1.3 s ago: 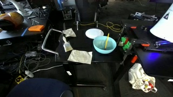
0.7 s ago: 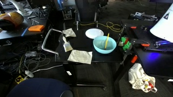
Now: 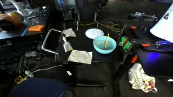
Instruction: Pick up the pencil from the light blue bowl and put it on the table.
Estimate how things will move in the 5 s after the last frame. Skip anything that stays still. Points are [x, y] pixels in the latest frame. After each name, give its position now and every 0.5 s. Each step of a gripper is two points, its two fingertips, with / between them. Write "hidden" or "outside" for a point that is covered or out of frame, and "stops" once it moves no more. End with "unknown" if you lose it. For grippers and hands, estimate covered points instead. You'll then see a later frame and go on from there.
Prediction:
gripper: outside [121, 3]/[136, 11] [121, 4]/[136, 12] [115, 10]/[130, 18] [108, 19]/[120, 25] [101, 24]/[112, 29] [99, 32]/[110, 36] [100, 37]/[110, 41] [101, 39]/[111, 43] [102, 40]/[112, 44] [105, 42]/[109, 44]

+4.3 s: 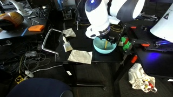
yellow pencil: [107, 41] [107, 41] [108, 41] [107, 38] [105, 27] [101, 22] [93, 23] [87, 27] [81, 32] [79, 34] [80, 38]
gripper: [102, 40]/[111, 44] [104, 42]/[110, 44] [106, 43]/[107, 44] [106, 40]/[106, 40] [103, 29]/[104, 29] [100, 23]/[100, 24] [91, 23]/[91, 24] [85, 27]/[85, 28] [80, 33]/[80, 33] [79, 34]/[79, 35] [79, 33]/[78, 38]

